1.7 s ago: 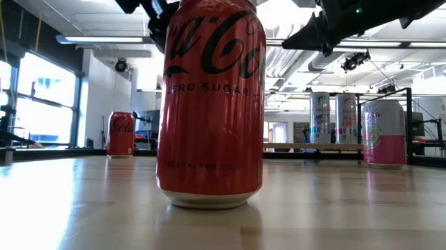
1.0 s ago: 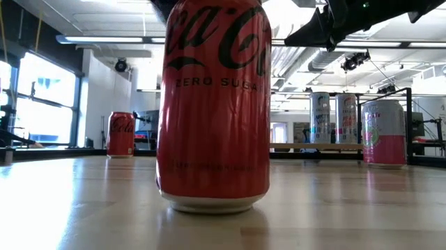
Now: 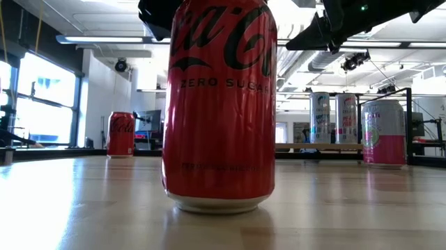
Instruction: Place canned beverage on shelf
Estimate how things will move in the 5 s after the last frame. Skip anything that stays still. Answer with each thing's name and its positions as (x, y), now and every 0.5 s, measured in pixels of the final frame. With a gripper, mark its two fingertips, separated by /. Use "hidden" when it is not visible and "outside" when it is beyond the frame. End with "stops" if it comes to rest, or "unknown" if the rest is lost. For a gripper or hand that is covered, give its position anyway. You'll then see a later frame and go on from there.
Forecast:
red Coca-Cola Zero can: (221, 100) (224, 104) (233, 101) (253, 88) (272, 75) (270, 98) (277, 110) (283, 120) (285, 120) stops
robot's left gripper: (229, 50)/outside (233, 43)/(230, 12) (242, 50)/(240, 34) (263, 66)/(266, 56) (267, 54)/(272, 46) (267, 80)/(272, 77) (273, 100)/(278, 97) (281, 101)/(286, 98) (281, 100)/(287, 97) (279, 94)/(285, 91) (276, 75)/(276, 74)
robot's right gripper: (287, 47)/(287, 47) (288, 45)/(288, 45) (292, 39)/(292, 39) (307, 11)/(307, 11) (315, 5)/(315, 5) (314, 7)/(314, 7) (312, 10)/(312, 10) (312, 9)/(312, 9) (312, 9)/(312, 9) (312, 9)/(312, 9) (314, 16)/(314, 16)

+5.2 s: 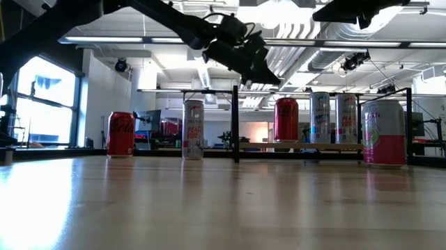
robot's left gripper: (280, 82)/(280, 82) (243, 53)/(243, 53) (189, 54)/(189, 54) (183, 51)/(183, 51) (183, 52)/(183, 52) (183, 52)/(183, 52) (183, 52)/(183, 52) (183, 52)/(183, 52) (183, 52)/(183, 52) (183, 54)/(183, 54) (178, 59)/(178, 59)
robot's right gripper: (314, 17)/(314, 17) (294, 51)/(294, 51) (274, 96)/(274, 96) (277, 116)/(277, 116) (282, 117)/(282, 117) (282, 117)/(282, 117) (291, 123)/(291, 123) (297, 123)/(297, 123) (288, 116)/(288, 116) (290, 112)/(290, 112) (275, 84)/(275, 84)

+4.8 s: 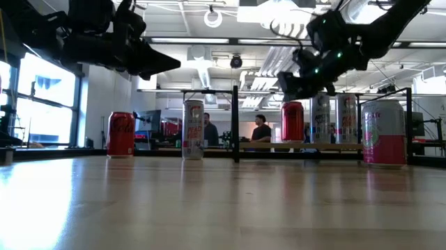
robot's left gripper: (181, 64)/(181, 64) (159, 46)/(159, 46) (87, 19)/(82, 8) outside outside outside outside outside outside outside (102, 70)/(98, 65)
robot's right gripper: (284, 100)/(284, 100) (271, 70)/(271, 70) (270, 66)/(270, 66) (271, 69)/(271, 69) (272, 65)/(272, 65) (274, 60)/(274, 60) stops

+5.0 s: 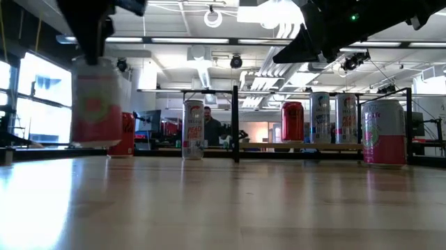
white and pink can: (96, 102) (175, 68) (228, 53) (239, 78) (251, 102) (261, 114) (263, 116) (258, 115) (257, 116) (250, 117) (250, 117)
robot's left gripper: (102, 70)/(98, 65) (173, 45)/(174, 40) (217, 37)/(220, 32) (232, 33)/(236, 29) (246, 76)/(249, 74) (255, 98)/(257, 97) (252, 98)/(253, 97) (247, 95)/(247, 95) (249, 95)/(250, 94) (249, 94)/(250, 94) (246, 66)/(247, 65)
robot's right gripper: (275, 60)/(275, 60) (275, 60)/(275, 60) (278, 63)/(278, 63) (284, 53)/(284, 53) (284, 54)/(284, 54) (291, 70)/(291, 70) (293, 72)/(293, 72) (291, 68)/(291, 68) stops

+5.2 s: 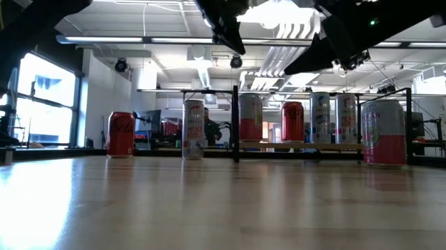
robot's left gripper: (243, 54)/(243, 54) (257, 62)/(257, 62) (218, 48)/(218, 48) (168, 39)/(168, 39) stops
robot's right gripper: (286, 72)/(286, 72) (275, 89)/(275, 89) (264, 76)/(264, 76) (258, 95)/(258, 95) (249, 82)/(253, 82) (249, 84)/(256, 86) (243, 93)/(249, 95) (242, 90)/(248, 93) (245, 86)/(249, 91) (243, 92)/(247, 96) (242, 87)/(247, 90)

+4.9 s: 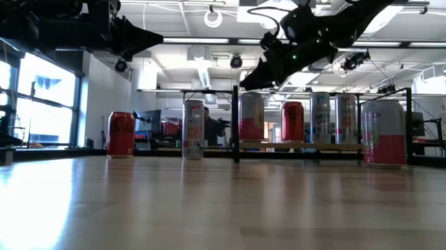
white and pink can: (251, 117) (251, 117) (251, 117) (250, 117) (255, 118) (263, 117) (263, 117) (260, 119) (258, 121) stops
robot's right gripper: (241, 86)/(245, 89) (245, 89)/(249, 93) (246, 89)/(250, 93) (242, 97)/(247, 102) (246, 101)/(255, 103) (257, 100)/(269, 103) (254, 102)/(266, 105) (249, 98)/(261, 101) (249, 100)/(261, 102) (247, 105)/(259, 106) (247, 106)/(261, 107)

